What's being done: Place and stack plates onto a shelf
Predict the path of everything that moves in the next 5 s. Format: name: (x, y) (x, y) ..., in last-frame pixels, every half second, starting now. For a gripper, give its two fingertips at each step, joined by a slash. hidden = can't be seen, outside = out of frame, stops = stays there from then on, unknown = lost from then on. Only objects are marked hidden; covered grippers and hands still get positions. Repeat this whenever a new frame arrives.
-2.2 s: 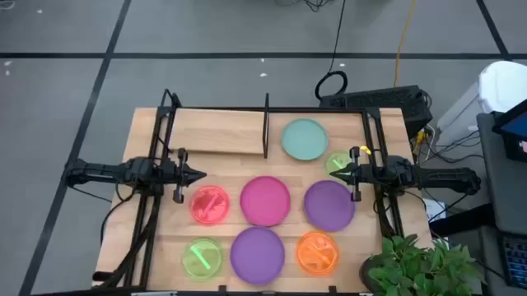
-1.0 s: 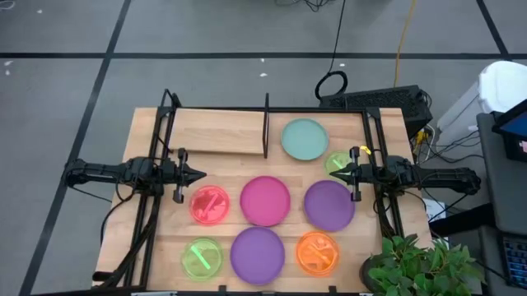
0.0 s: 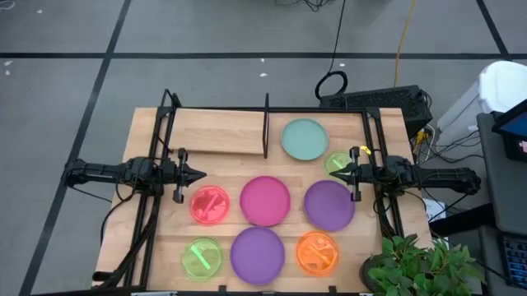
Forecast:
robot's left gripper: (206, 175)/(206, 176) (206, 175)/(206, 176) (206, 175)/(206, 176) (206, 175)/(206, 176) (206, 175)/(206, 176) (206, 175)/(206, 176) (206, 175)/(206, 176) (206, 175)/(206, 175) (202, 171)/(202, 171) (195, 163)/(195, 163) (209, 168)/(209, 169)
robot's right gripper: (330, 174)/(330, 174) (330, 174)/(330, 174) (330, 172)/(330, 172) (331, 169)/(331, 169) (336, 159)/(336, 159) (333, 147)/(333, 147) (316, 139)/(316, 139) (294, 150)/(294, 150) (286, 158)/(286, 158) (284, 163)/(284, 163) (284, 171)/(284, 171)

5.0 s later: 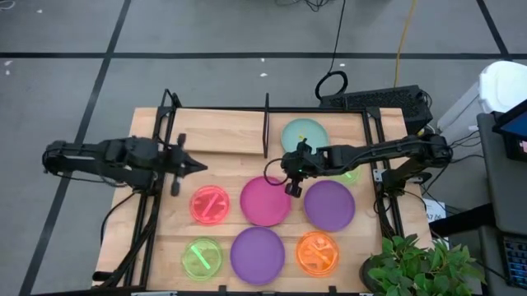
teal plate: (305, 139) (305, 139) (305, 139) (305, 139) (305, 140) (306, 140) (309, 141) (304, 140) (297, 132) (291, 120) (279, 111)
robot's left gripper: (209, 168)/(209, 169) (219, 169)/(219, 169) (219, 169)/(219, 169) (220, 169)/(220, 169) (220, 169)/(220, 169) (220, 169)/(220, 169) (220, 169)/(220, 169) (220, 169)/(220, 169) (222, 168)/(222, 168) (221, 168)/(221, 168) (224, 174)/(224, 175)
robot's right gripper: (284, 171)/(284, 171) (293, 165)/(293, 165) (295, 161)/(296, 157) (297, 162)/(300, 154) (300, 162)/(302, 157) (301, 161)/(301, 161) (301, 162)/(302, 160) (300, 163)/(300, 163) (291, 154)/(291, 154) (284, 144)/(284, 144) (272, 137)/(272, 137)

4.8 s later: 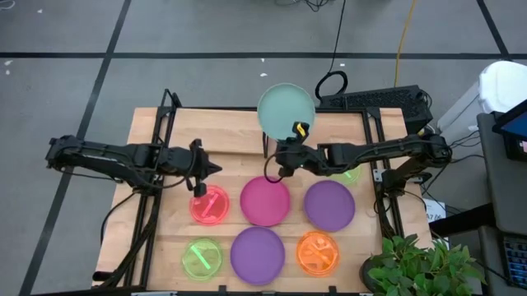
teal plate: (286, 112) (269, 109) (248, 112) (236, 120) (231, 132) (236, 131) (239, 129) (242, 128) (245, 130) stops
robot's left gripper: (221, 169)/(221, 170) (230, 179)/(230, 180) (231, 180)/(231, 181) (231, 184)/(231, 184) (229, 182)/(229, 183) (228, 175)/(228, 176) (228, 171)/(228, 171) stops
robot's right gripper: (277, 139)/(277, 139) (264, 140)/(264, 140) (245, 141)/(245, 141) (237, 149)/(237, 149) (237, 156)/(237, 156) (239, 155)/(239, 155) (241, 152)/(241, 152) (243, 150)/(243, 150) (243, 150)/(243, 150) (244, 150)/(244, 148) (244, 148)/(244, 145)

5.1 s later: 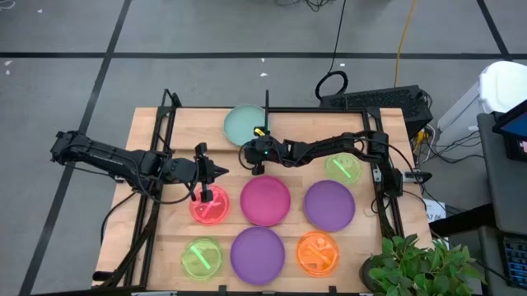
robot's right gripper: (244, 148)/(245, 144) (244, 155)/(244, 151) (264, 150)/(264, 146) (275, 138)/(276, 136) (274, 133)/(274, 133) (269, 132)/(270, 132) (284, 134)/(284, 134) (297, 141)/(297, 141) (297, 164)/(297, 164) (296, 185)/(296, 185) (295, 216)/(295, 216)

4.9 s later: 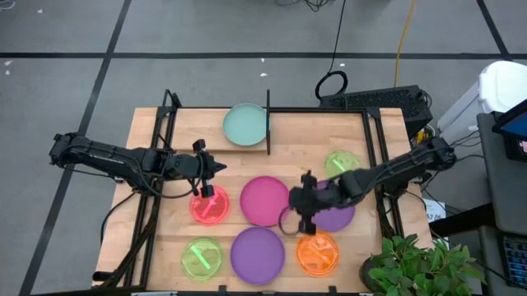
robot's right gripper: (292, 210)/(292, 210) (306, 221)/(306, 219) (302, 224)/(304, 216) (312, 222)/(315, 215) (313, 222)/(315, 217) (323, 240)/(324, 233) (333, 245)/(335, 239) (332, 248)/(334, 243) (330, 245)/(331, 244) (327, 249)/(328, 248) (326, 250)/(326, 250)

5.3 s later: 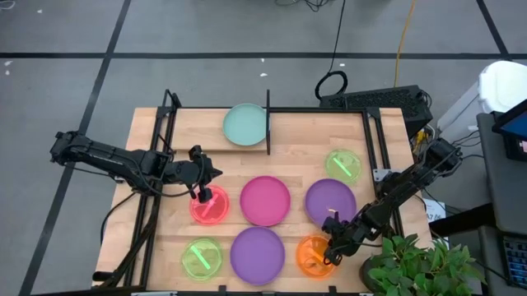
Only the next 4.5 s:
translucent orange plate: (317, 256) (317, 256) (317, 256) (317, 256) (318, 258) (315, 264) (302, 254) (287, 212) (279, 180) (273, 163)
robot's left gripper: (222, 173)/(222, 173) (222, 173)/(222, 173) (222, 173)/(222, 173) (222, 173)/(222, 173) (222, 173)/(222, 173) (222, 173)/(222, 173) (223, 170)/(223, 171) (229, 164)/(229, 165) (232, 167)/(234, 178) (243, 166)/(246, 178)
robot's right gripper: (327, 252)/(327, 252) (336, 242)/(339, 239) (335, 246)/(338, 242) (331, 245)/(334, 241) (332, 244)/(332, 244) (328, 249)/(328, 249) (315, 242)/(315, 242) (305, 195)/(305, 195) (300, 168)/(300, 168) (295, 154)/(295, 154)

